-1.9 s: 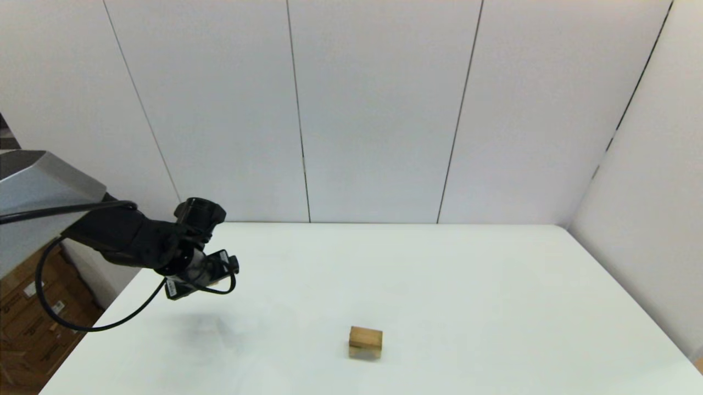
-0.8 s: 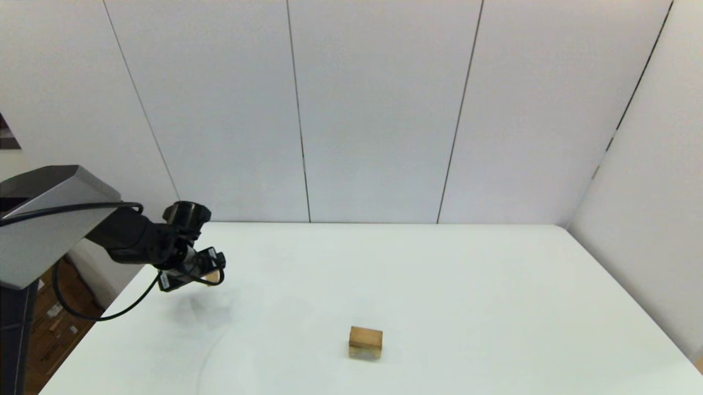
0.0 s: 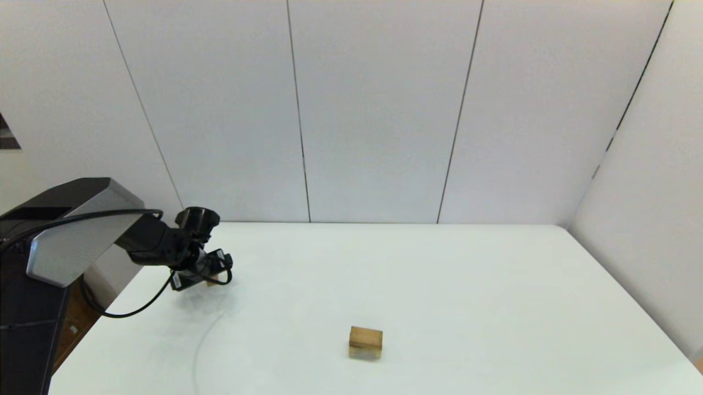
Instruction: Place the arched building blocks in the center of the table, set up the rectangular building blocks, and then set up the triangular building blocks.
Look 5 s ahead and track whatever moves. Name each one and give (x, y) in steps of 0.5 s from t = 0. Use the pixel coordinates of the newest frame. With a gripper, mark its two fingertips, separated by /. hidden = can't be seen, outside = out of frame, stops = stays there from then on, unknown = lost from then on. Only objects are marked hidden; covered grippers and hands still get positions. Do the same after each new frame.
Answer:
triangular wooden block: (212, 278) (212, 278) (212, 278) (222, 245) (292, 256) (322, 276) (338, 294) (359, 304) (371, 313) (368, 323) (366, 328)
robot's left gripper: (188, 285)/(227, 267) (196, 282)/(223, 270) (206, 277)/(214, 274) (218, 248)/(226, 246) (296, 240)/(305, 243) (321, 279)/(325, 288) (337, 286)/(339, 295) (356, 300)/(359, 310) (370, 308)/(373, 318) (368, 320)/(370, 329) (364, 322)/(367, 332)

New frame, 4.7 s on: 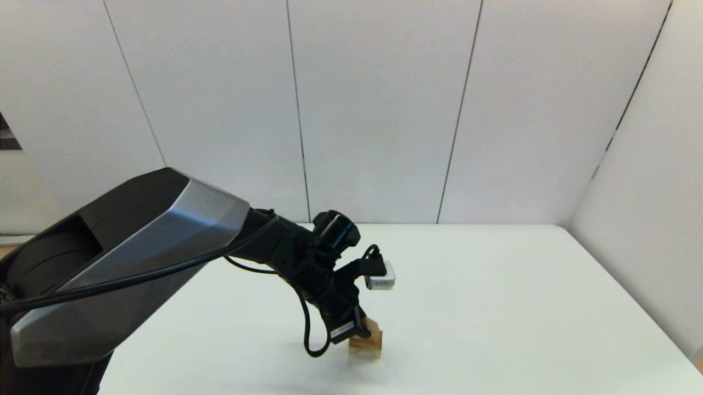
robot's left gripper: (365, 322)/(367, 332) (367, 321)/(369, 330) (366, 325)/(368, 335) (366, 326)/(368, 336) (364, 326)/(366, 335) (365, 324)/(367, 334) (365, 324)/(367, 334) (363, 315)/(369, 342) (362, 278)/(375, 318) (303, 210)/(330, 267) (27, 199)/(80, 265)

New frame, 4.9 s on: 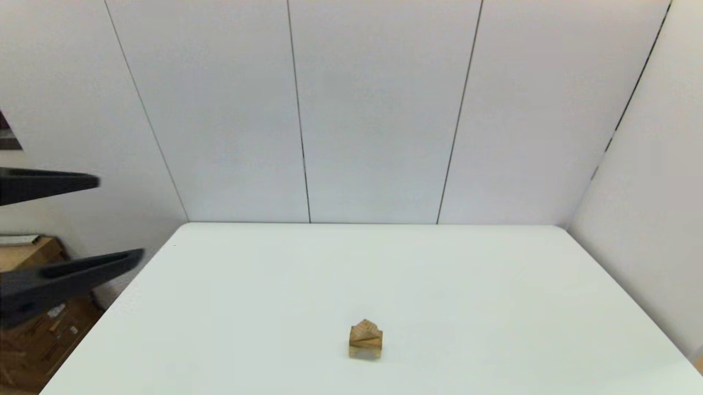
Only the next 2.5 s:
robot's left gripper: (108, 182)/(152, 246) outside outside outside outside outside

